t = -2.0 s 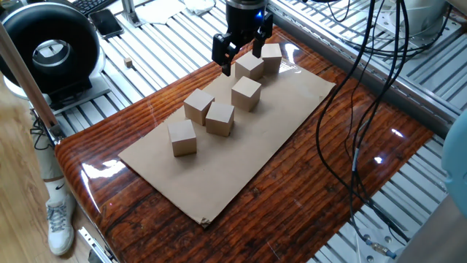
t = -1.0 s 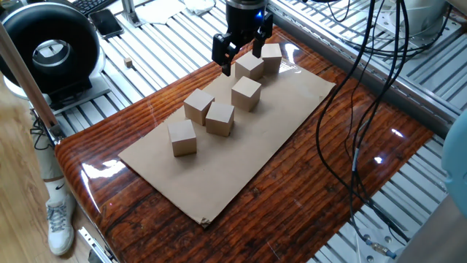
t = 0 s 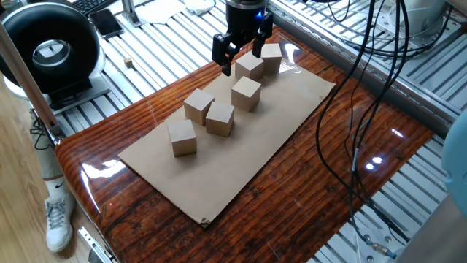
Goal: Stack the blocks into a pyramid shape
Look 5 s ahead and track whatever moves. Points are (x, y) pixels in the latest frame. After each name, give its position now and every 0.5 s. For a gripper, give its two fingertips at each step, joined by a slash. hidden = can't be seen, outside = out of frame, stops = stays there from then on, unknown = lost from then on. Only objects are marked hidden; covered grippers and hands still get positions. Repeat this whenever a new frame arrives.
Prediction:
gripper: (228, 73)/(255, 57) (228, 73)/(255, 57) (232, 65)/(232, 64) (224, 59)/(224, 59) (223, 55)/(224, 55) (223, 54)/(223, 54) (221, 53)/(222, 53) (223, 53)/(223, 53) (225, 61)/(228, 59) (232, 69)/(234, 67) (240, 76)/(242, 74)

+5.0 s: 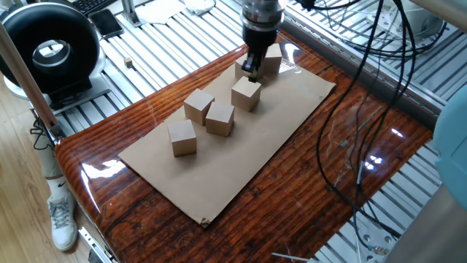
gripper: (251, 81)/(252, 79) (258, 85)/(259, 84) (256, 86)/(257, 84) (256, 86)/(257, 84) (256, 94)/(257, 92) (258, 94)/(259, 92) (271, 81)/(271, 79) (277, 83)/(278, 81) (282, 88)/(282, 86) (280, 90)/(280, 88) (276, 91)/(276, 89)

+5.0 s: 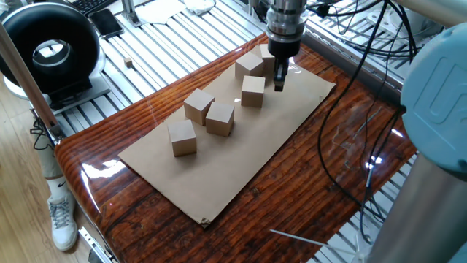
wooden cube block: (252, 91) (252, 91) (249, 91) (242, 89) (233, 86) (233, 86) (229, 86) (230, 86) (232, 83) stops
gripper: (277, 91)/(278, 89) (274, 91)/(274, 89) (268, 89)/(268, 87) (260, 89)/(261, 87) (250, 88)/(251, 87) (241, 85)/(242, 84) (231, 92)/(232, 91) (221, 90)/(223, 90) (219, 85)/(221, 84) (224, 82)/(225, 80) (227, 80)/(228, 79)

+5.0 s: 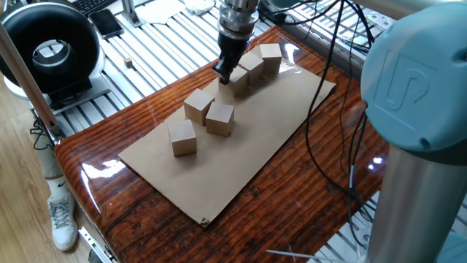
gripper: (222, 83)/(224, 82) (225, 80)/(227, 79) (229, 81)/(231, 79) (229, 84)/(231, 83) (232, 81)/(233, 80) (251, 70)/(252, 69) (272, 61)/(272, 60) (276, 62)/(276, 61) (266, 63)/(267, 62) (279, 54)/(279, 53) (294, 50)/(294, 49)

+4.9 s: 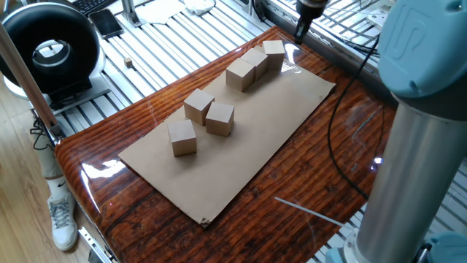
wooden cube block: (274, 55) (274, 55) (274, 55) (274, 55) (274, 55) (274, 55) (274, 55) (260, 56) stops
gripper: (296, 44)/(296, 44) (288, 44)/(289, 43) (284, 46)/(284, 45) (280, 47)/(281, 46) (275, 47)/(276, 46) (271, 47)/(271, 45) (269, 40)/(270, 39) (258, 33)/(259, 31) (246, 28)/(246, 26) (239, 30)/(240, 29) (238, 36)/(240, 35)

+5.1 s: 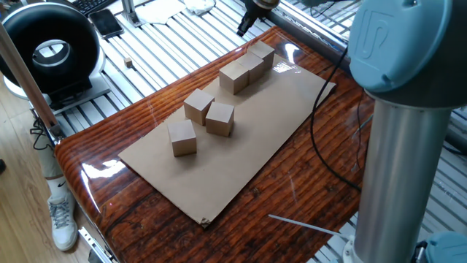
gripper: (238, 36)/(240, 34) (239, 39)/(241, 37) (242, 42)/(243, 41) (243, 45)/(244, 43) (244, 47)/(245, 45) (244, 49)/(245, 48) (245, 51)/(246, 50) (238, 45)/(240, 43) (240, 42)/(241, 42) (242, 46)/(244, 45) (251, 47)/(251, 47)

